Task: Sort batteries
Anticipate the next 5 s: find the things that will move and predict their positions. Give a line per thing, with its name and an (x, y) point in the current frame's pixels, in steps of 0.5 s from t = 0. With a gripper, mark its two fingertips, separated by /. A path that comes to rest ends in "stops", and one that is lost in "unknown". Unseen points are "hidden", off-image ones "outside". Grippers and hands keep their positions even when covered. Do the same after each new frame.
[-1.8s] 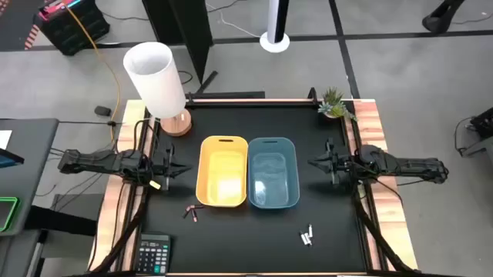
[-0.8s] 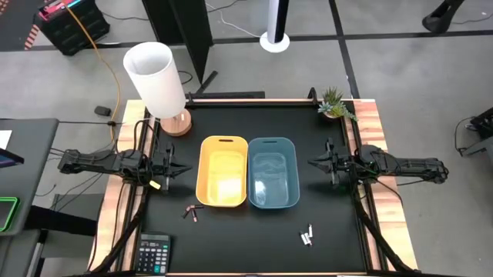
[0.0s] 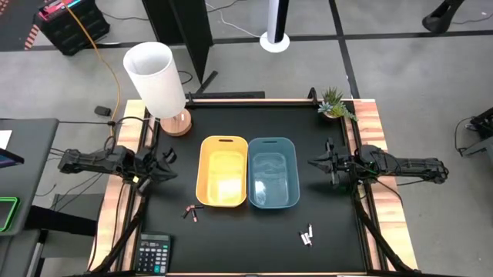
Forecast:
left gripper: (177, 174)/(176, 175) (183, 183)/(183, 185) (192, 186)/(190, 194) (189, 195)/(191, 202) (185, 204)/(192, 210) (184, 208)/(192, 214) stops

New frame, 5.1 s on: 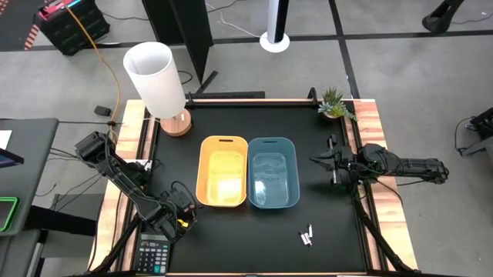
black and pink battery: hidden (186, 211) (194, 196) (206, 179) (214, 178) (221, 185) (227, 193) (233, 200) stops
left gripper: (185, 210)/(189, 213) (184, 209)/(188, 212) (194, 194)/(197, 198) (206, 177)/(208, 181) (211, 169)/(214, 175) (210, 165)/(213, 172) (206, 165)/(209, 172) (202, 167)/(204, 175) (202, 173)/(205, 181) (203, 179)/(205, 187) (203, 183)/(206, 191)
right gripper: (309, 158)/(309, 159) (309, 158)/(309, 159) (309, 158)/(309, 159) (310, 157)/(310, 158) (311, 155)/(311, 157) (313, 155)/(313, 157) (311, 164)/(313, 170) (307, 178)/(310, 190) (307, 196)/(307, 207) (307, 215)/(305, 224) (308, 226)/(304, 234)

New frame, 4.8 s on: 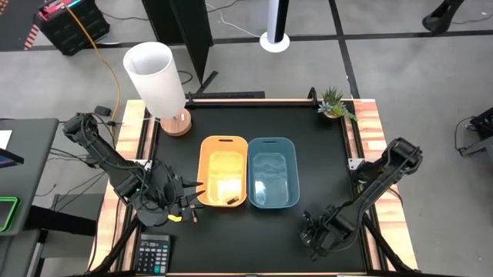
right gripper: (307, 225)/(303, 234) (310, 227)/(305, 233) (313, 229)/(306, 232) (313, 229)/(307, 232) (313, 230)/(308, 232) (311, 229)/(307, 232) (302, 218)/(298, 220) (287, 200)/(283, 204) (276, 186)/(272, 191) (278, 185)/(273, 192) (297, 207)/(292, 214)

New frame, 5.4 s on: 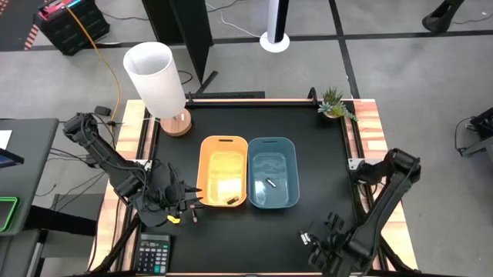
white battery: (271, 182) (271, 182) (271, 182) (271, 182) (271, 182) (271, 182) hidden (273, 189) (276, 194) (280, 199) (281, 200)
white battery: (308, 239) (308, 239) (308, 239) hidden hidden (300, 231) hidden (268, 155) stops
white battery: (303, 239) (303, 239) (303, 239) hidden (293, 245) (287, 249) (281, 252) (279, 252) hidden hidden hidden
right gripper: (313, 232)/(307, 239) (309, 235)/(302, 241) (309, 235)/(301, 241) (306, 235)/(299, 240) (304, 236)/(299, 239) (304, 232)/(300, 235) (283, 201)/(277, 206) (280, 214)/(273, 220) (284, 243)/(277, 249) (282, 249)/(275, 255) (282, 250)/(275, 255)

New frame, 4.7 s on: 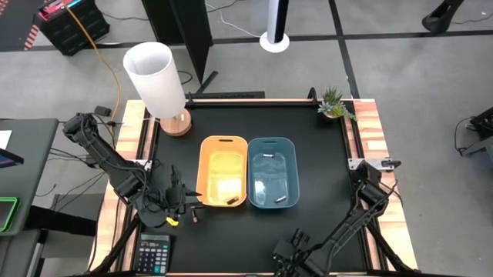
left gripper: (203, 194)/(203, 202) (203, 194)/(203, 202) (203, 194)/(203, 202) (203, 194)/(203, 202) (203, 194)/(203, 202) (202, 194)/(202, 202) (201, 194)/(201, 202) (198, 196)/(198, 204) (193, 201)/(196, 207) (190, 209)/(197, 211) (190, 213)/(198, 214)
right gripper: (282, 250)/(275, 255) (282, 250)/(275, 255) (281, 250)/(274, 255) (280, 249)/(274, 254) (280, 249)/(273, 254) (275, 246)/(270, 251) (269, 241)/(265, 244) (264, 223)/(259, 226) (258, 191)/(255, 195) (258, 174)/(253, 179) (258, 174)/(253, 180)

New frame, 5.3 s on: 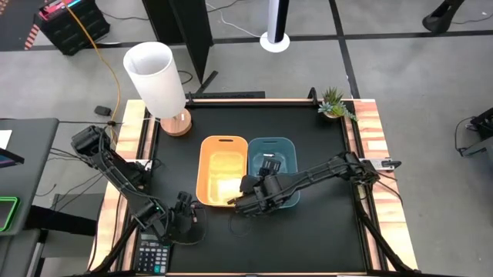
black and pink battery: (194, 215) hidden hidden hidden hidden (195, 206) (211, 190) (215, 178) (216, 181) (218, 187) (220, 191)
left gripper: (190, 215)/(198, 215) (190, 215)/(198, 215) (191, 215)/(197, 215) (192, 215)/(197, 215) (192, 212)/(196, 213) (193, 205)/(196, 209) (206, 184)/(208, 192) (200, 193)/(200, 202) (195, 200)/(196, 209) stops
right gripper: (258, 174)/(253, 181) (258, 175)/(253, 182) (258, 177)/(253, 184) (258, 177)/(253, 184) (258, 179)/(252, 186) (257, 183)/(251, 190) (258, 190)/(252, 197) (259, 197)/(253, 203) stops

